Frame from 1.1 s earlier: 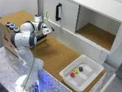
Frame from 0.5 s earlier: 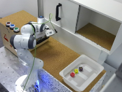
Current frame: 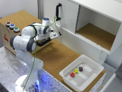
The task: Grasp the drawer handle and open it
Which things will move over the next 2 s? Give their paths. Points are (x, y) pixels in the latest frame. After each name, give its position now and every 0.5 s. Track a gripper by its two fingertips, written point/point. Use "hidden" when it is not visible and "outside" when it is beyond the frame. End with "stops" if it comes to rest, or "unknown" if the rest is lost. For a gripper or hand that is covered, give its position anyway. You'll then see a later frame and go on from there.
gripper: (47, 40)/(47, 40) (46, 39)/(46, 39) (45, 37)/(45, 37) (45, 33)/(45, 33) (44, 30)/(44, 30)

